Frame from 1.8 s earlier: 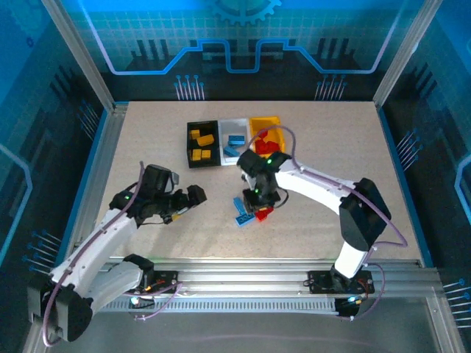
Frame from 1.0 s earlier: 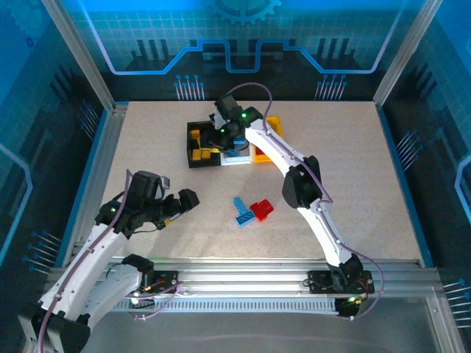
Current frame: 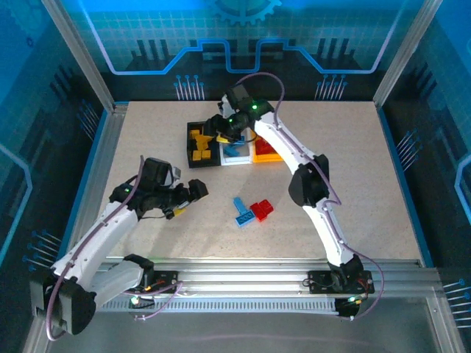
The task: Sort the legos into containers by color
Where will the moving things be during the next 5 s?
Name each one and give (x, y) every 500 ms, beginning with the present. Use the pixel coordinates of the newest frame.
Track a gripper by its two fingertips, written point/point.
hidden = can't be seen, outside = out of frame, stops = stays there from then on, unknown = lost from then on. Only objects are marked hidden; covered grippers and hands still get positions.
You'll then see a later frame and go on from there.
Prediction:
robot's left gripper: (186, 207)/(206, 194) (196, 205)/(216, 192) (207, 199)/(228, 189) (208, 206)/(228, 197) (209, 210)/(229, 203) (211, 210)/(231, 202) (215, 206)/(234, 194) (214, 204)/(233, 191) (204, 203)/(224, 190) (200, 208)/(220, 194) (199, 209)/(219, 195)
robot's right gripper: (204, 136)/(217, 140) (221, 140)/(235, 141) (244, 158)/(260, 158) (270, 184)/(288, 187) (274, 204)/(293, 209) (264, 207)/(283, 209) (256, 200)/(274, 199) (253, 207)/(270, 204) (235, 206)/(249, 201) (235, 208)/(247, 204) (239, 205)/(244, 203)

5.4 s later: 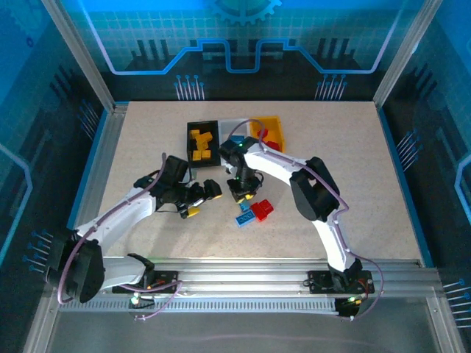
blue lego brick: (244, 204) (252, 180) (257, 172) (254, 145) (244, 138) (241, 148) stops
blue lego brick: (245, 218) (245, 218) (245, 218) (245, 218) (245, 218) (245, 218) (245, 218) (245, 218) hidden hidden (235, 146)
robot's left gripper: (200, 209)/(219, 196) (210, 198)/(229, 184) (226, 190)/(246, 177) (223, 191)/(245, 181) (208, 202)/(231, 196) (208, 208)/(231, 208) (232, 212)/(251, 222) (238, 215)/(251, 226) (236, 215)/(245, 223) (223, 209)/(230, 212) (229, 148)/(237, 148)
robot's right gripper: (240, 201)/(245, 199) (249, 178)/(254, 178) (258, 168)/(262, 169) (254, 144)/(258, 145) (243, 136)/(247, 137) (233, 129)/(245, 135) (260, 158)/(274, 163) (271, 174)/(286, 179) (271, 173)/(286, 178) (262, 181)/(278, 184) (262, 199)/(278, 198)

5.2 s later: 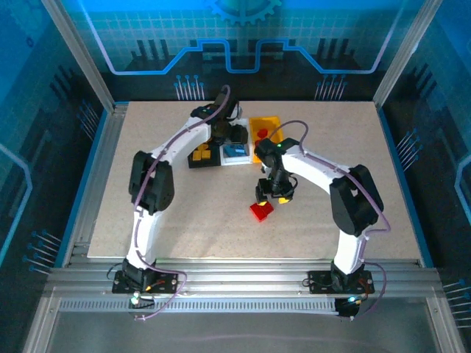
red lego brick: (266, 207) (267, 208) (274, 214) (277, 218) (277, 212) (277, 204) (275, 180) (273, 157) (270, 133) stops
red lego brick: (258, 213) (258, 213) (258, 215) (257, 215) (257, 214) (258, 212) (258, 212) (258, 212) (258, 212) (258, 212) (268, 156)
robot's left gripper: (233, 140)/(243, 140) (232, 142)/(248, 142) (220, 146)/(240, 145) (209, 160)/(233, 159) (204, 165)/(229, 165) (202, 170)/(226, 170) (208, 190)/(232, 191) (202, 191)/(226, 190) (190, 194)/(214, 187) (184, 196)/(208, 189) (181, 195)/(204, 187)
robot's right gripper: (263, 203)/(279, 202) (259, 200)/(275, 199) (274, 206)/(289, 205) (269, 211)/(285, 209) (274, 218)/(287, 217) (274, 203)/(281, 203) (263, 136)/(271, 139) (257, 168)/(272, 167) (250, 214)/(267, 209) (254, 214)/(262, 212) (265, 156)/(270, 157)

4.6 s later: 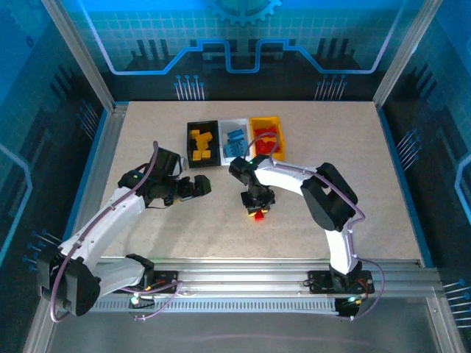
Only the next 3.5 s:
red lego brick: (258, 212) (268, 153) (270, 142) stops
robot's left gripper: (184, 196)/(207, 189) (180, 196)/(203, 188) (170, 189)/(195, 180) (156, 177)/(182, 171) (148, 163)/(174, 159) (152, 165)/(177, 164) (149, 167)/(173, 166) (149, 167)/(173, 166)
robot's right gripper: (256, 212)/(261, 211) (267, 139)/(273, 140) (268, 142)/(284, 144) (310, 158)/(328, 158) (304, 166)/(320, 163) (302, 162)/(318, 159) (302, 172)/(320, 167) (301, 168)/(325, 163)

